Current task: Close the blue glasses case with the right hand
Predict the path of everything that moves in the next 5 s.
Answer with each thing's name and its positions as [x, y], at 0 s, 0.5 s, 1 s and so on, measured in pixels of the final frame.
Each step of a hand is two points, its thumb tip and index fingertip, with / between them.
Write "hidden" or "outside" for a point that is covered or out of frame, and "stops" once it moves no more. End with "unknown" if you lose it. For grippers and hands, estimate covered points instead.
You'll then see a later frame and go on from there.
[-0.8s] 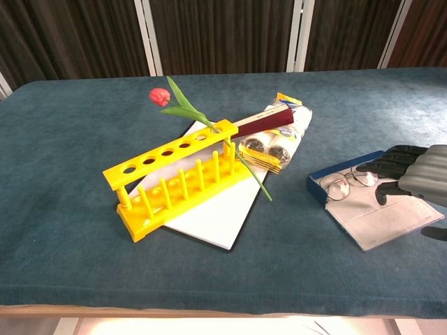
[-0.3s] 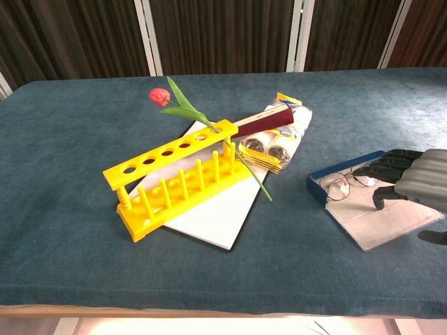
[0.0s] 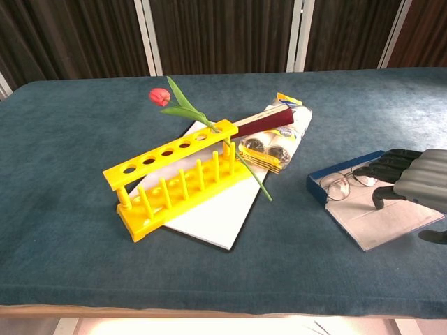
blue glasses case: [372, 198] [372, 197] [367, 191] [360, 184] [353, 177] [351, 173] [350, 167] [348, 155] [347, 147] stops
round wire-frame eyeglasses: [349, 182] [349, 183] [346, 180] [341, 175] [335, 168] [335, 167] [335, 165] hidden hidden hidden hidden
right robot hand: [420, 235]/[379, 208] [418, 237]/[379, 210] [409, 226]/[387, 208] [396, 214]/[389, 204] [384, 201]/[379, 194] [377, 192]/[376, 187] [373, 173]/[375, 168] [362, 147]/[362, 139] [355, 137]/[353, 126] [364, 133]/[361, 98] [390, 148]/[377, 92]

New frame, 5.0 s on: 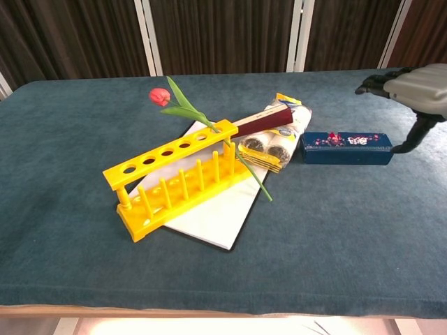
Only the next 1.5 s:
right robot hand: [392, 150]/[378, 94] [379, 160]/[351, 127] [369, 154]/[351, 133] [422, 160]/[405, 90]

